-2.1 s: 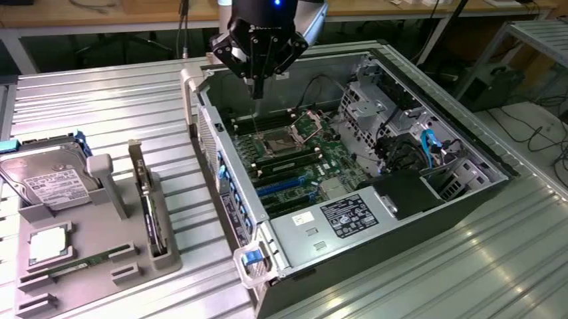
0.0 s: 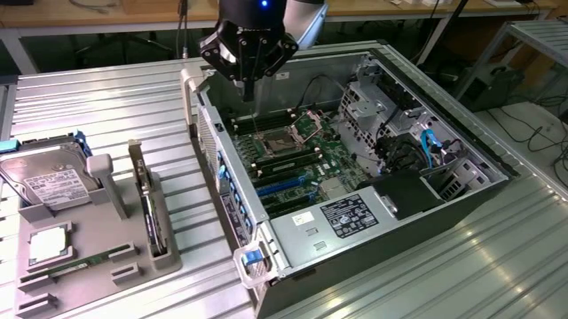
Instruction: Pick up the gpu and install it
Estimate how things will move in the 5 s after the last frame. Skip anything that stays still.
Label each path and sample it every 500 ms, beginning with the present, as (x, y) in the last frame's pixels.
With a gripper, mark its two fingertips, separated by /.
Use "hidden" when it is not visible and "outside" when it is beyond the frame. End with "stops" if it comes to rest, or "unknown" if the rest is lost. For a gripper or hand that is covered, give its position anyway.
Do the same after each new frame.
gripper: (247, 97)/(247, 97) (243, 98)/(243, 98) (240, 99)/(240, 99) (237, 100)/(237, 100) (235, 101)/(234, 101) (231, 103)/(231, 103) (228, 105)/(228, 105) (222, 108)/(222, 108) (216, 111)/(215, 111) (212, 112)/(211, 112) (207, 114)/(207, 114)

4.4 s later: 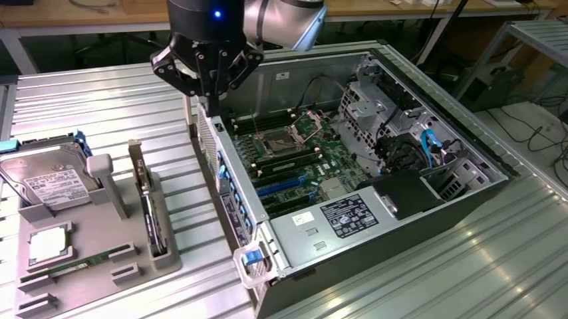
gripper: (212, 112)/(212, 112) (208, 113)/(208, 113) (204, 115)/(204, 115) (201, 116)/(201, 116) (198, 117)/(198, 117) (196, 119)/(195, 119) (191, 120)/(191, 120) (185, 122)/(185, 122) (179, 124)/(179, 124) (173, 126)/(173, 126) (166, 128)/(165, 128)

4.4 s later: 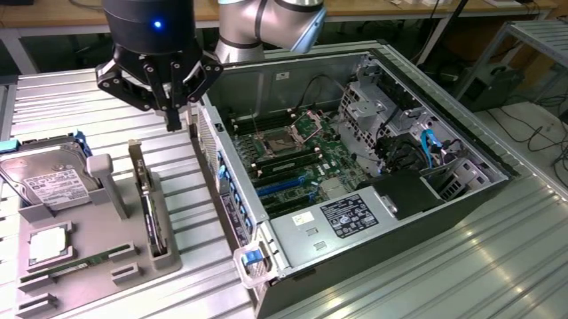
gripper: (175, 125)/(174, 125) (167, 127)/(167, 127) (161, 129)/(160, 129) (128, 139)/(128, 139) (110, 143)/(110, 143) (109, 143)/(109, 143) (109, 143)/(108, 143) (109, 143)/(108, 144) (118, 141)/(99, 146) (124, 142)/(94, 149) (127, 148)/(97, 155)

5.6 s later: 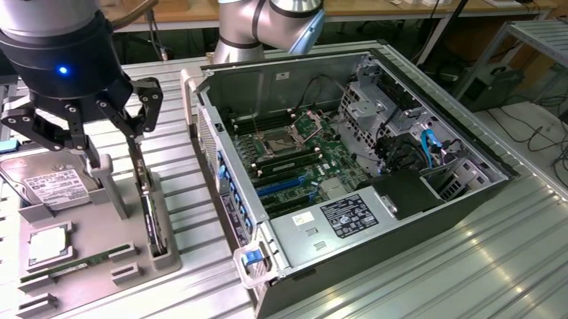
gripper: (132, 155)/(102, 162) (137, 158)/(102, 167) (139, 163)/(104, 171) (142, 169)/(108, 177) (144, 174)/(111, 182) (146, 177)/(114, 186) (148, 181)/(117, 190) (151, 184)/(120, 194) (153, 188)/(123, 197) (155, 192)/(126, 201) (158, 195)/(126, 205)

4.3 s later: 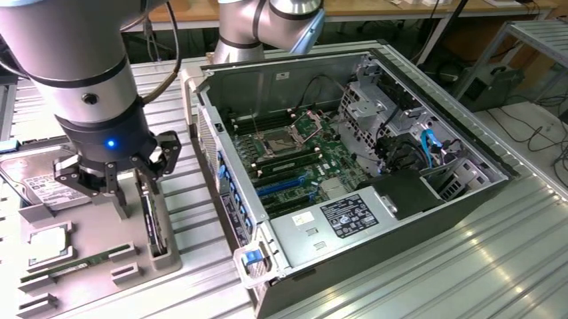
gripper: (154, 190)/(124, 199) (157, 194)/(127, 204) (162, 195)/(125, 208) (164, 199)/(127, 212) (165, 202)/(128, 215) (166, 204)/(131, 217) (167, 207)/(132, 219) stops

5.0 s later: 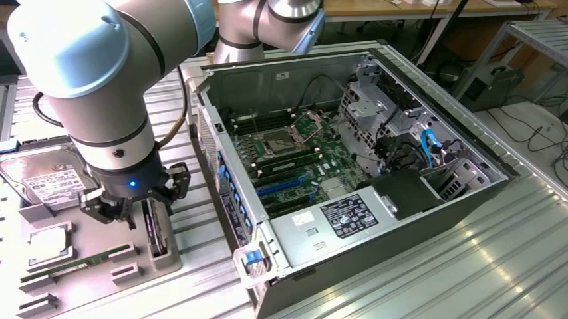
gripper: (168, 211)/(134, 224) (164, 214)/(139, 222) (165, 214)/(140, 222) (163, 215)/(142, 222) (160, 216)/(145, 221) (161, 216)/(145, 221) stops

